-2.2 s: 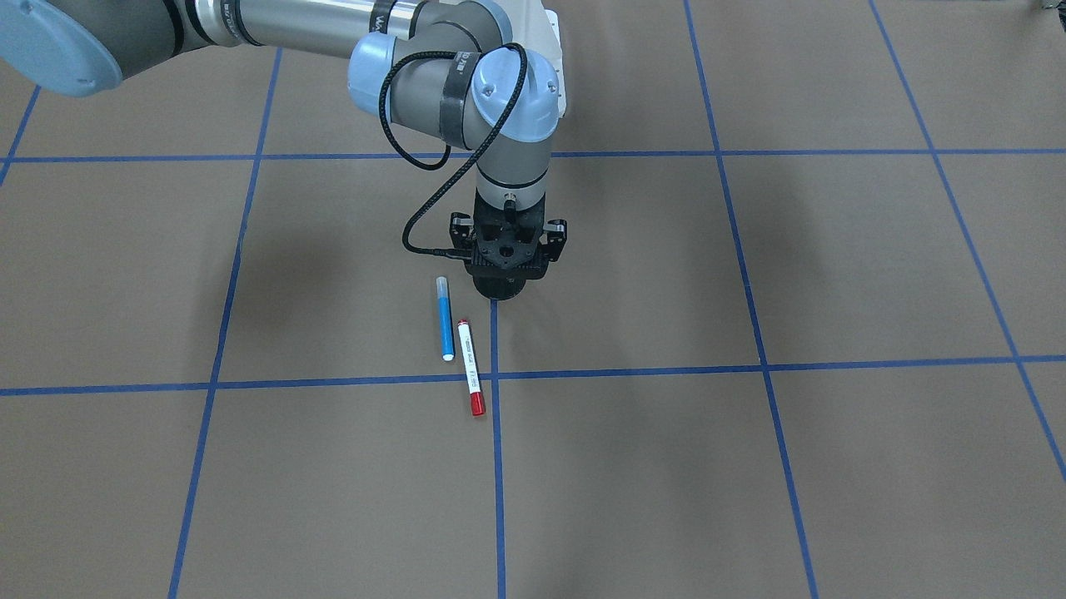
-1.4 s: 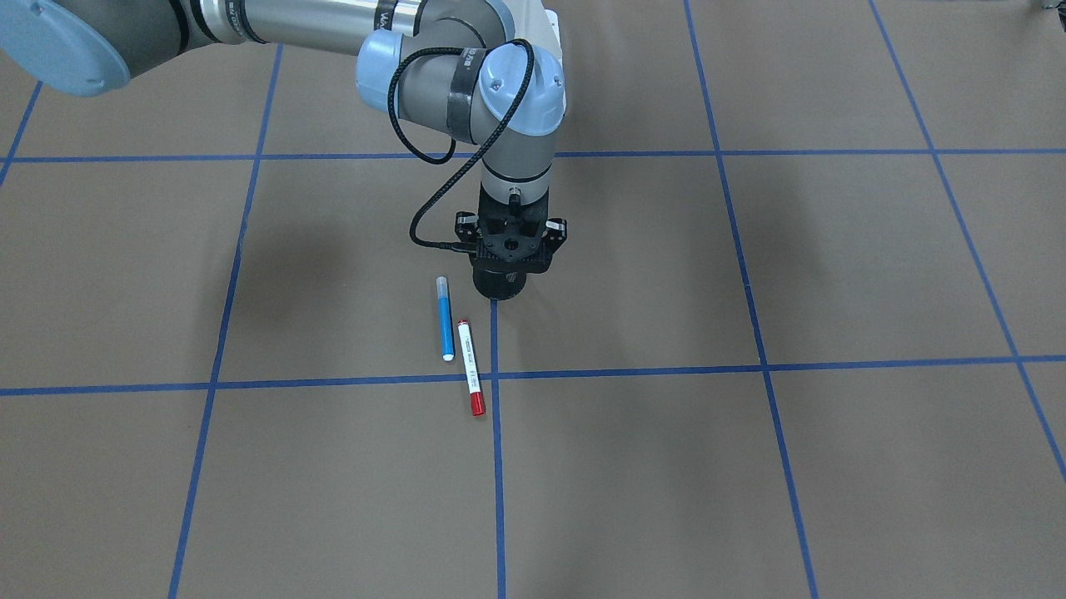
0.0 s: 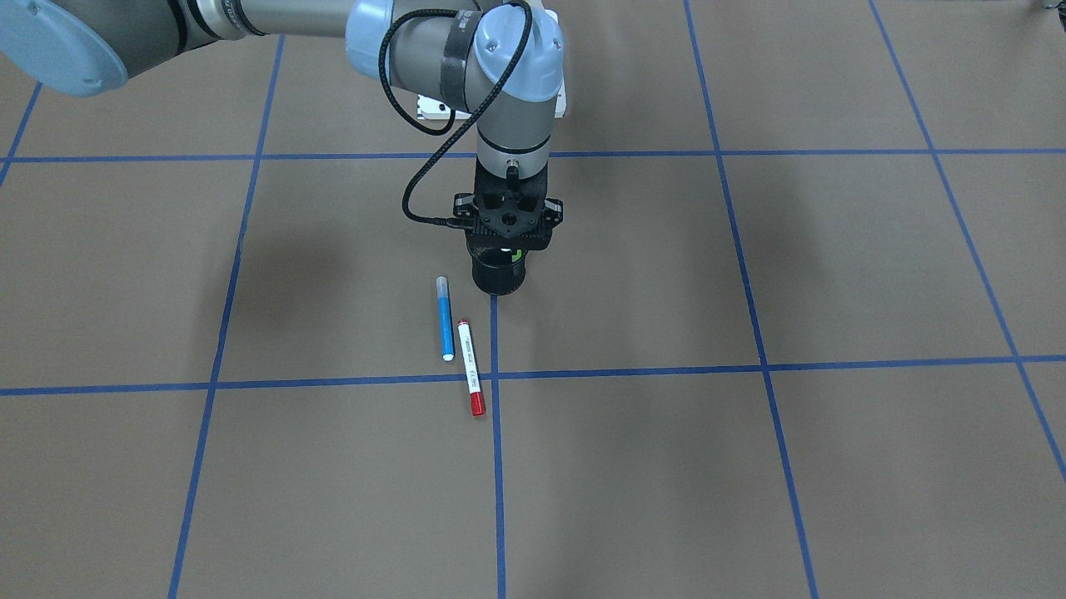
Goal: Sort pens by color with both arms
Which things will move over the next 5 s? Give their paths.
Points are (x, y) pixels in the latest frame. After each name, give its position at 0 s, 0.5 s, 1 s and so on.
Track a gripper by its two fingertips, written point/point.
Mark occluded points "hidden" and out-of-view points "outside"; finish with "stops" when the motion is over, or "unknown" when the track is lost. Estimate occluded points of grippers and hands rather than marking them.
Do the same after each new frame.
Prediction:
yellow marker pen: hidden (490, 218) hidden hidden hidden hidden (486, 313) stops
robot's left gripper: outside outside outside outside outside outside outside outside outside/(1030, 257) (895, 216)/(819, 223) (673, 181)/(606, 198)
robot's right gripper: (508, 253)/(496, 252) (491, 254)/(478, 254) (482, 286)/(468, 285) (482, 306)/(468, 305) (489, 307)/(477, 307) (490, 305)/(478, 305) (491, 305)/(475, 306) (505, 304)/(444, 305) (380, 301)/(312, 306) (228, 290)/(151, 302) (77, 279)/outside

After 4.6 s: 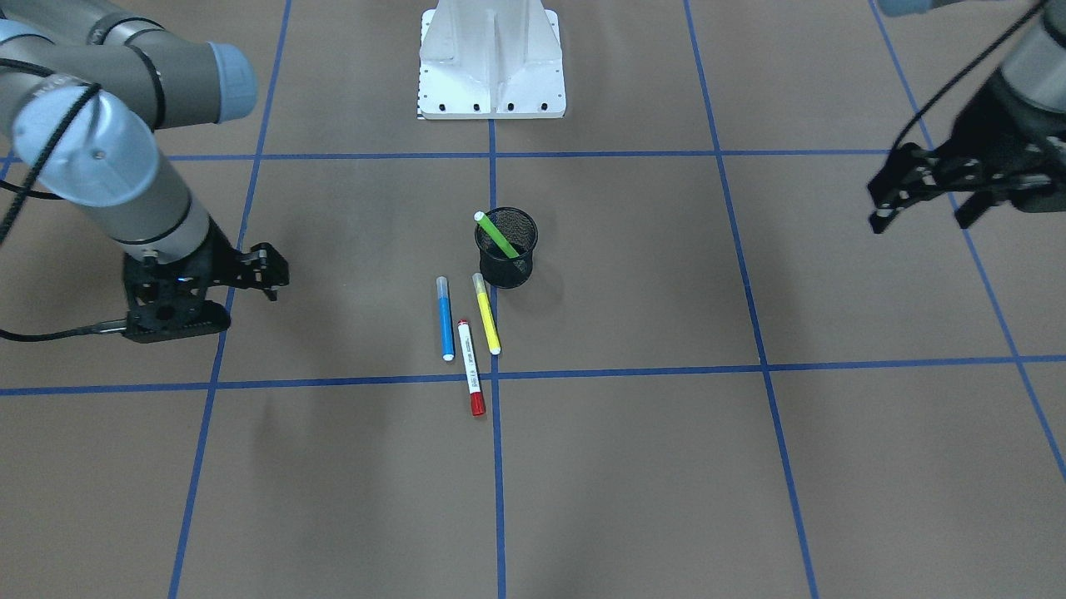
green marker pen: (501, 243) (501, 243) (501, 243) (501, 243) (501, 243) (501, 243) (501, 243) (499, 240) (504, 225) (512, 207) (523, 225)
robot's left gripper: (870, 212)/(794, 220) (653, 179)/(588, 198) (531, 190)/(475, 221) (502, 198)/(455, 227) (500, 205)/(466, 226) (501, 213)/(474, 230) (496, 216)/(477, 228) (491, 219)/(481, 225) (488, 197)/(477, 203) (509, 156)/(496, 160) (529, 226)/(516, 230)
robot's right gripper: (210, 289)/(132, 302) (65, 278)/outside (18, 269)/outside (14, 267)/outside (14, 267)/outside (13, 267)/outside stops

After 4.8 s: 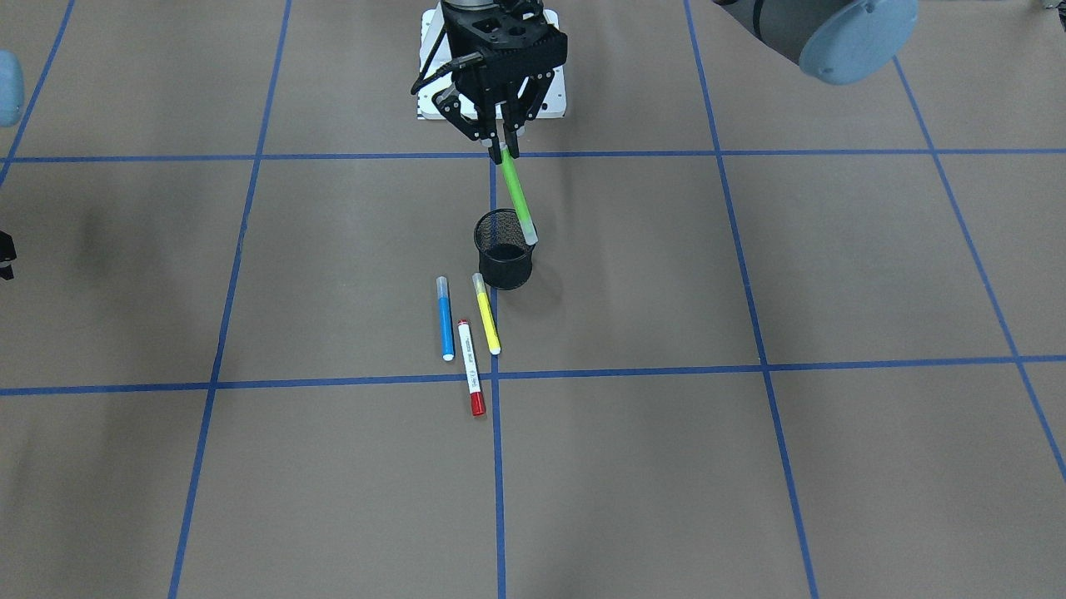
green marker pen: (516, 195) (536, 283) (554, 364) (545, 357) (535, 351) stops
robot's left gripper: (521, 192)/(508, 196) (541, 283)/(527, 287) (546, 328)/(534, 332) (533, 318)/(522, 322) (556, 304)/(514, 318) (603, 257)/(539, 268) (702, 241)/(629, 250) (910, 291)/(821, 295) outside/(1033, 331) outside outside
robot's right gripper: (7, 269)/outside (7, 268)/outside (6, 268)/outside (6, 268)/outside (7, 269)/outside outside outside outside outside outside outside

